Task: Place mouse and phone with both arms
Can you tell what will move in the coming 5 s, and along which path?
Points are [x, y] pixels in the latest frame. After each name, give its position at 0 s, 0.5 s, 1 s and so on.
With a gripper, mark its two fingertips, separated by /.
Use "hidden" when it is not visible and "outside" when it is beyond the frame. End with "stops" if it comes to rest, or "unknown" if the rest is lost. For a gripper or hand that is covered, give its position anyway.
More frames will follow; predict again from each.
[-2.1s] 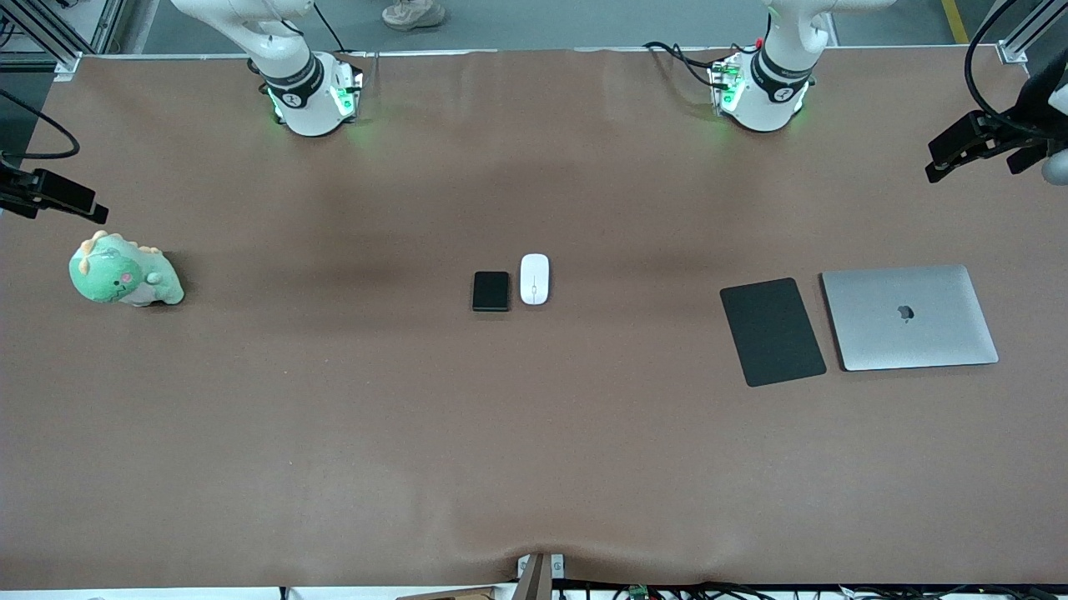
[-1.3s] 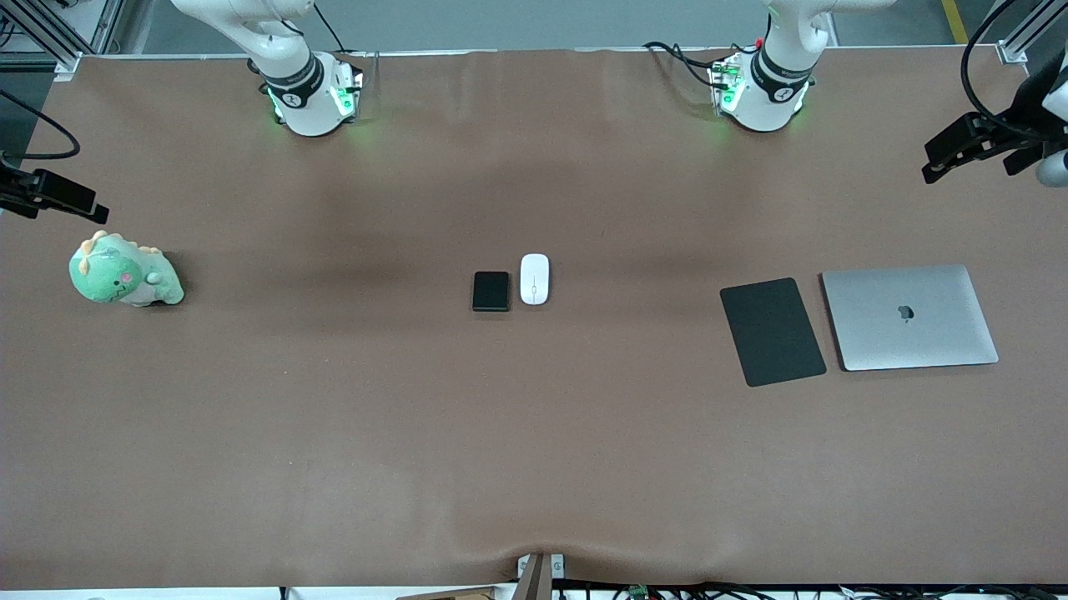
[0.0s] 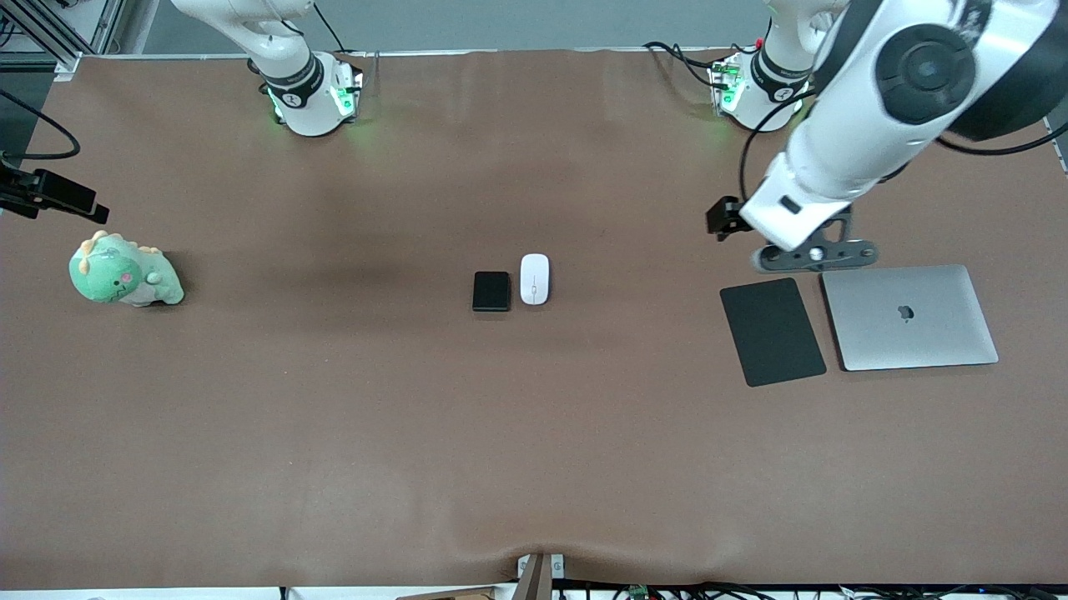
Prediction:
robot's left gripper: [719, 235]/[782, 232] [634, 245]/[692, 244] [582, 251]/[636, 250] [554, 258]/[604, 257] [538, 260]/[586, 259] [522, 268]/[567, 265] [519, 270]/[563, 269] [518, 272]/[561, 272] stops
robot's right gripper: [40, 212]/[105, 217] [40, 212]/[105, 217] [41, 212]/[105, 217] [42, 213]/[106, 218] [44, 214]/[108, 219] [43, 214]/[107, 219] [43, 214]/[107, 219] [45, 214]/[109, 219] [49, 215]/[113, 219] [56, 223]/[119, 227] [76, 248]/[137, 251]

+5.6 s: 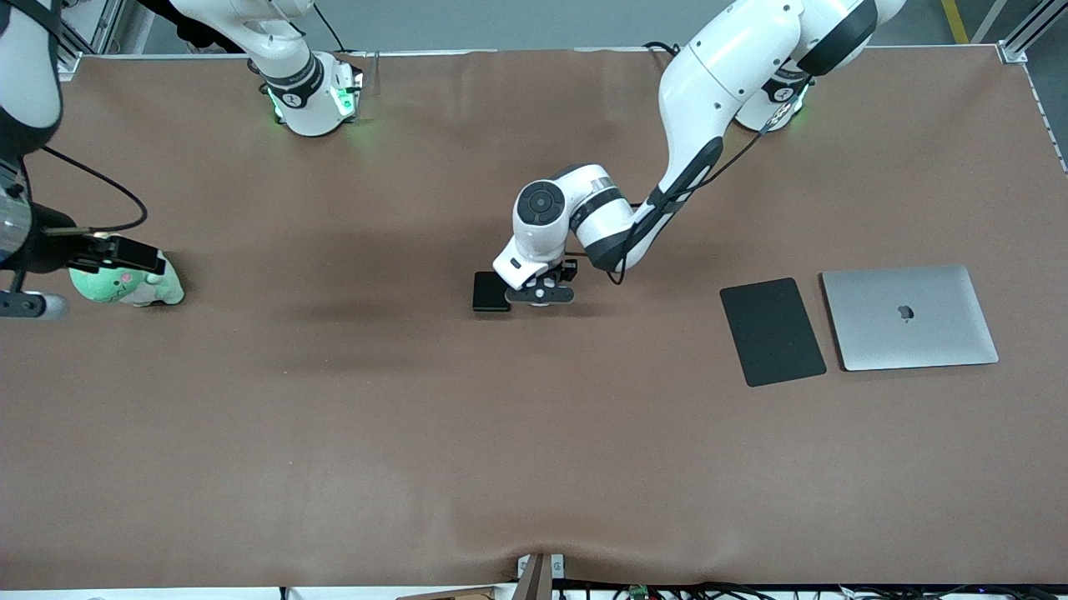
white computer mouse: [536, 282] [586, 310] hidden hidden hidden [784, 340] [783, 339] [779, 338] stops
robot's left gripper: [526, 282]/[553, 282] [564, 309]/[593, 306] [618, 329]/[650, 323] [687, 350]/[719, 345] [771, 355]/[804, 353] [774, 348]/[804, 346] [767, 350]/[795, 345] [764, 345]/[791, 339] [764, 341]/[790, 335] [759, 341]/[794, 334] [779, 358]/[823, 348]
robot's right gripper: [101, 267]/[162, 268] [167, 272]/[228, 266] [261, 253]/[320, 250] [346, 246]/[399, 249] [410, 237]/[460, 241] [449, 238]/[495, 243] [464, 253]/[507, 258] [460, 265]/[502, 271] [463, 279]/[504, 285] [468, 286]/[509, 291] [471, 289]/[511, 294]

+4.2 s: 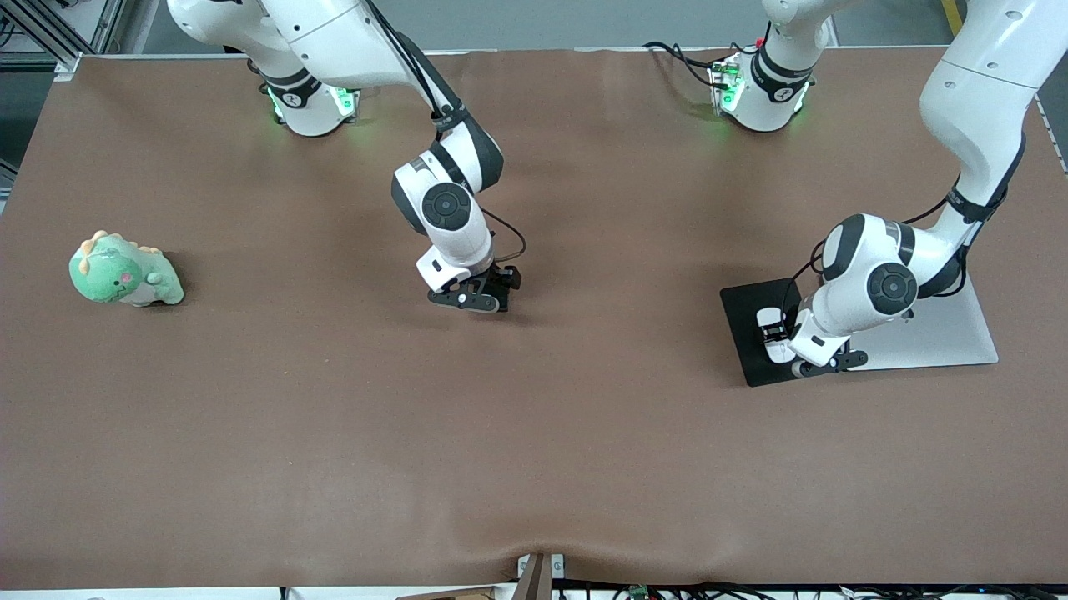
small black phone: [491, 292] [491, 292] [491, 292] [491, 292] [469, 302] [408, 316] [357, 313] [307, 309] [274, 299] [243, 291] [254, 285]
robot's left gripper: [762, 339]/[789, 334] [761, 347]/[802, 338] [801, 355]/[850, 344] [859, 321]/[924, 312] [877, 306]/[948, 298] [883, 250]/[959, 242] [911, 206]/[990, 200] [924, 200]/[1003, 194] [925, 200]/[1005, 194] [923, 196]/[1002, 190] [917, 195]/[994, 190]
robot's right gripper: [466, 283]/[507, 288] [469, 288]/[510, 293] [472, 289]/[511, 294] [476, 290]/[510, 294] [453, 295]/[488, 302] [391, 309]/[428, 316] [322, 316]/[359, 320] [268, 313]/[304, 313] [254, 301]/[289, 298] [226, 295]/[260, 290] [235, 288]/[268, 283]

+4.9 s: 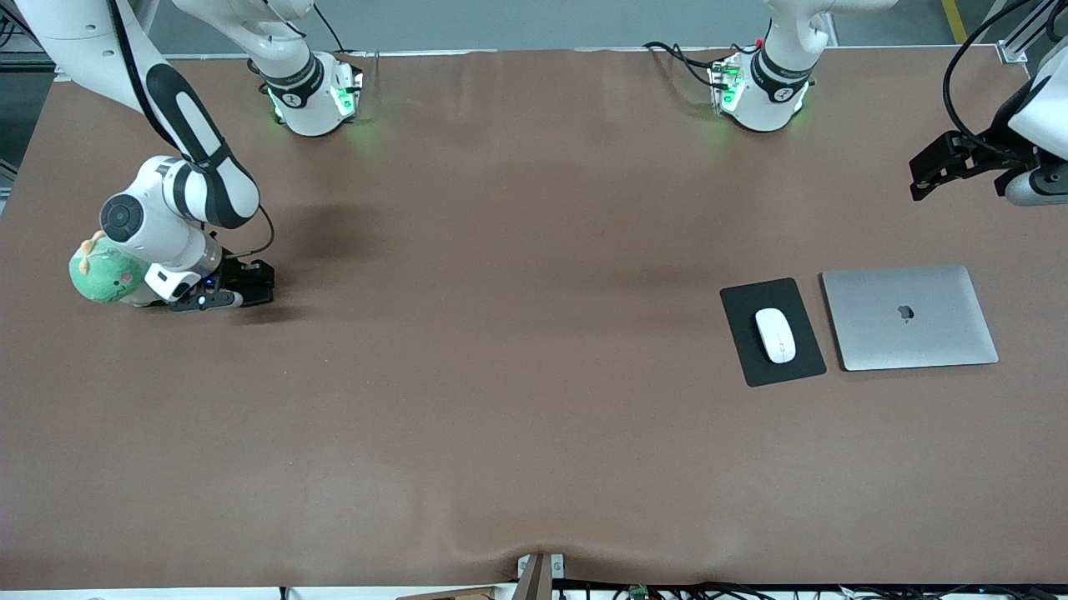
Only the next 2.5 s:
robot's right gripper: [235, 288]/[268, 283] [235, 286]/[269, 282] [219, 287]/[260, 282] [170, 301]/[216, 292] [99, 291]/[154, 281] [66, 265]/[127, 251]

